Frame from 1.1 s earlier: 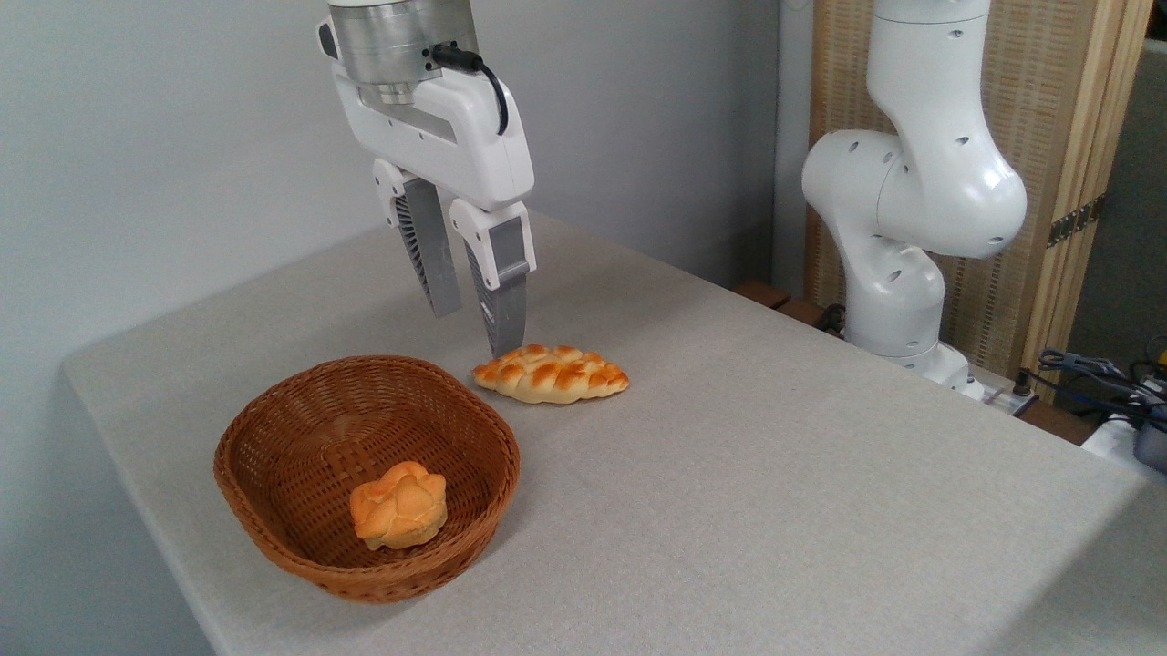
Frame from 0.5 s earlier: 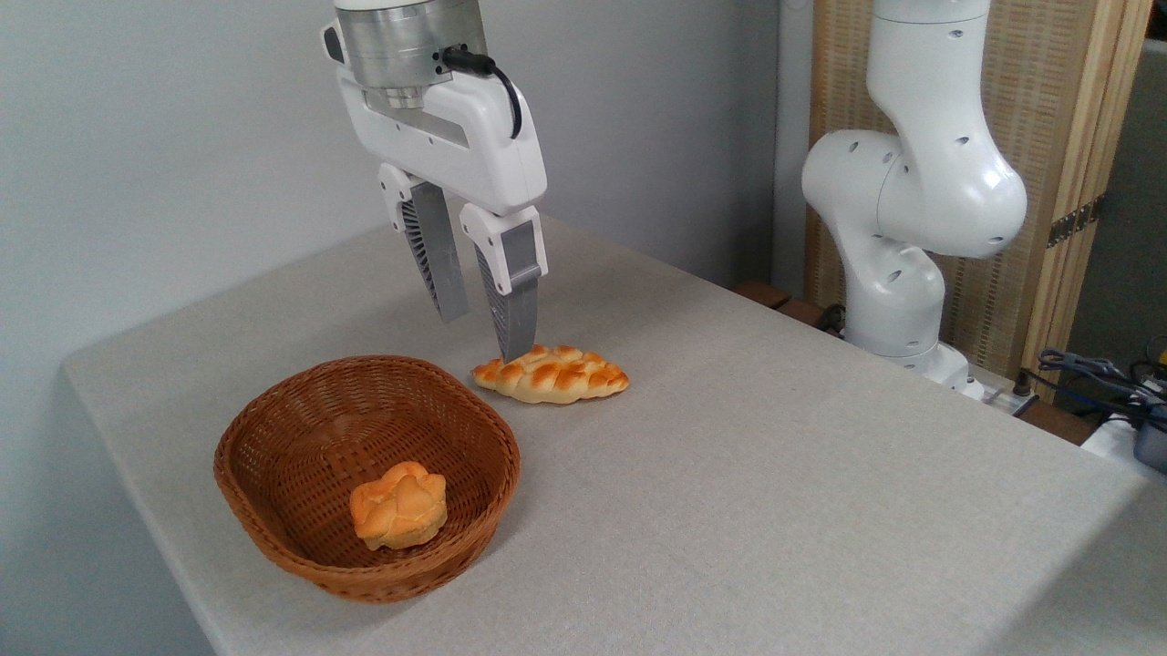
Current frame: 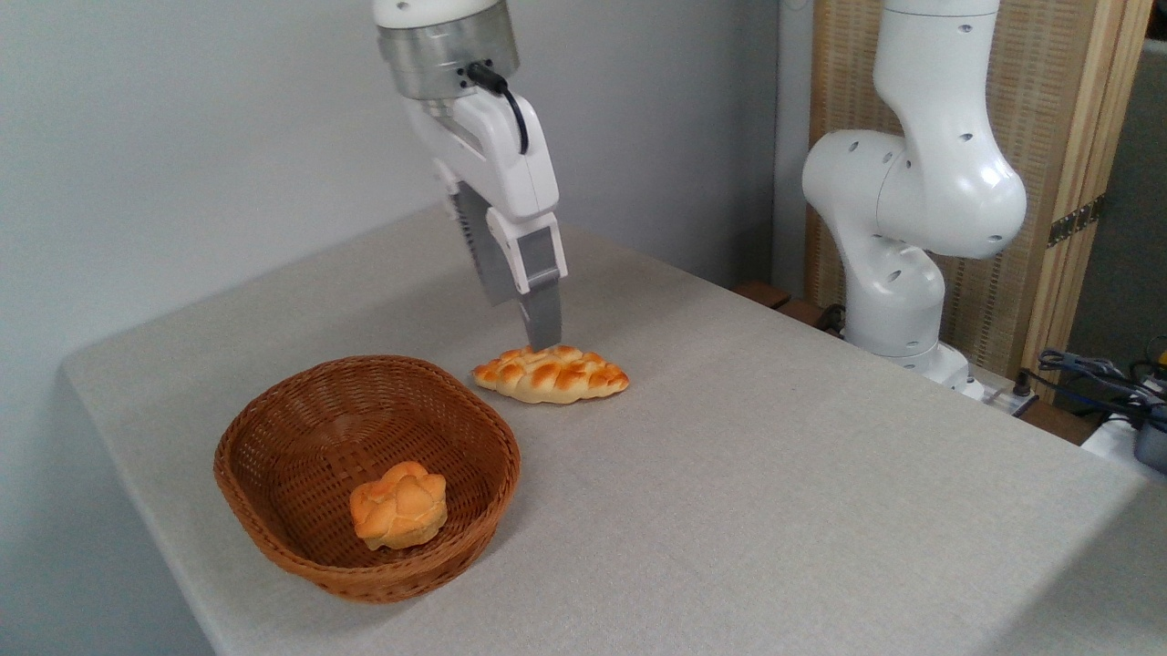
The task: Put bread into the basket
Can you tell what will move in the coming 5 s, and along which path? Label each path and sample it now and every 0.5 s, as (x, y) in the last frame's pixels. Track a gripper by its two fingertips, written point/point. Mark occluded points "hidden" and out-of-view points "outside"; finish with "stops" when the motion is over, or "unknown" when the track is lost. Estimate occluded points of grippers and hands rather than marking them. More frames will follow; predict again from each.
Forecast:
long braided bread loaf: (551, 375) (551, 375) (551, 375) (551, 375) (552, 374) (484, 324) (395, 339) (344, 397) (363, 456) stops
robot gripper: (501, 301)/(545, 348) (536, 316)/(548, 364) (571, 332)/(551, 381) (566, 347)/(545, 395) (560, 361)/(547, 390) (495, 310)/(494, 338) (404, 325)/(420, 353) (341, 365)/(373, 397) (335, 358)/(380, 400) (350, 341)/(402, 384) (429, 315)/(489, 357)

